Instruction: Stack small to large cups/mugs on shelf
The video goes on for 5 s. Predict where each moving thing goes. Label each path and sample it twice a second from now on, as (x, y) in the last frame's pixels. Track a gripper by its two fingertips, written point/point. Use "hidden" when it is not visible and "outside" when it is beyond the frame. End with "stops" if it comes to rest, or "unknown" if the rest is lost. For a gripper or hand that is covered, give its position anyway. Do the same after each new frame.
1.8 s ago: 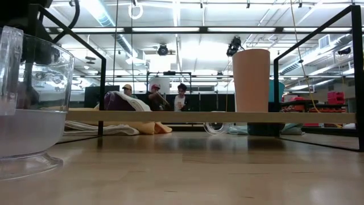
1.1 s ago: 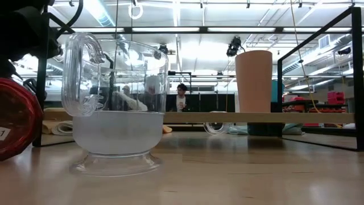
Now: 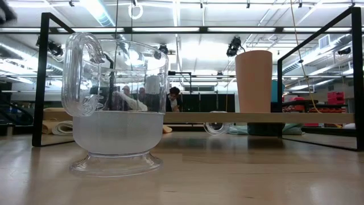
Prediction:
faceted copper cup: hidden hidden hidden (172, 11) (175, 37) (181, 64) (196, 67) (204, 71) (209, 72) (205, 83) (206, 83)
robot's left gripper: outside outside outside outside (156, 41)/(155, 41) (161, 51)/(161, 51) (173, 55)/(173, 55) (181, 61)/(180, 61) (187, 61)/(187, 62) (180, 78)/(179, 78) (185, 73)/(184, 73)

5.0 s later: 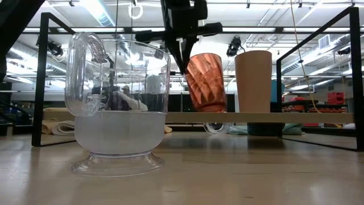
robot's left gripper: (185, 73)/(184, 73) (187, 70)/(185, 71) (188, 70)/(185, 71) (191, 69)/(187, 70) (193, 68)/(189, 69) (195, 68)/(188, 70) (196, 62)/(188, 64) (192, 35)/(185, 38) outside outside outside

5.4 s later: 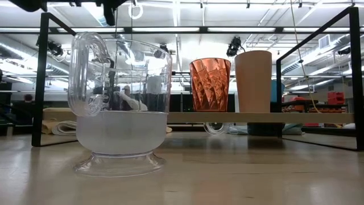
blue mug: (266, 97) (266, 97) (266, 97) (266, 97) (266, 97) (266, 97) (266, 97) (266, 97) (264, 96) (262, 95) (246, 83)
robot's left gripper: outside outside outside outside outside outside outside outside outside (114, 2)/(114, 0) (114, 2)/(114, 1)
robot's right gripper: outside outside outside (253, 11)/(255, 14) (238, 42)/(243, 47) (244, 71)/(251, 74) (253, 75)/(260, 77) (262, 77)/(270, 77) (273, 95)/(280, 95) (271, 95)/(271, 95) (269, 77)/(269, 77)

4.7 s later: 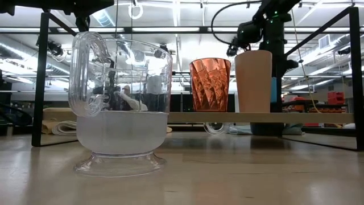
blue mug: (262, 95) (235, 76) (209, 56) (183, 37) (176, 43) (169, 48) (162, 54) (156, 58) (152, 53) (147, 49) (143, 44)
robot's left gripper: (114, 2)/(114, 1) (114, 3)/(114, 1) (114, 3)/(114, 1) (114, 3)/(114, 2) (114, 5)/(113, 4) (114, 7)/(113, 5) (114, 7)/(113, 6) (112, 6)/(111, 3) (119, 21)/(117, 14) (121, 29)/(119, 21) (122, 37)/(122, 30)
robot's right gripper: (272, 90)/(272, 90) (268, 70)/(268, 70) (214, 30)/(214, 30) (196, 44)/(196, 45) (182, 47)/(182, 48) (174, 53)/(174, 53) (177, 60)/(177, 60) (171, 63)/(171, 64) (165, 58)/(165, 58) (163, 56)/(163, 56) (159, 54)/(159, 54)

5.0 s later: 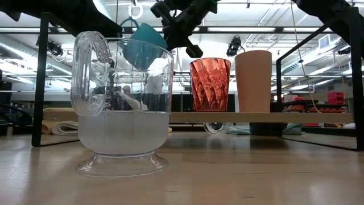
blue mug: (143, 44) (143, 44) (143, 44) (143, 45) (143, 46) (142, 47) (135, 48) (115, 46) (115, 41) (128, 36) (141, 33)
robot's left gripper: (122, 37)/(122, 30) (126, 36)/(126, 30) (126, 34)/(126, 32) (126, 34)/(126, 32) (126, 35)/(126, 32) (126, 35)/(126, 33) (126, 36)/(126, 34) (125, 36)/(125, 35) (125, 37)/(125, 36) (138, 18)/(137, 17) (152, 4)/(152, 4)
robot's right gripper: (159, 54)/(159, 54) (158, 53)/(158, 53) (158, 53)/(159, 53) (158, 53)/(159, 54) (156, 51)/(160, 55) (154, 48)/(161, 56) (152, 46)/(158, 55) (152, 46)/(158, 55) (162, 40)/(168, 47) (175, 24)/(181, 31) (178, 25)/(184, 32)

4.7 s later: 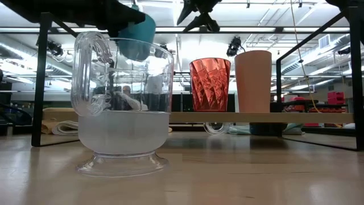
blue mug: (136, 35) (145, 31) (154, 27) (159, 40) (159, 48) (163, 52) (173, 53) (170, 64) (168, 70) (166, 76) (167, 76)
robot's left gripper: (145, 17)/(145, 16) outside (157, 2)/(157, 1) (169, 16)/(169, 15) (170, 22)/(170, 21) (171, 28)/(170, 26) (185, 19)/(184, 18) (180, 38)/(179, 37) (181, 40)/(181, 38) (178, 49)/(177, 47) (181, 49)/(181, 48)

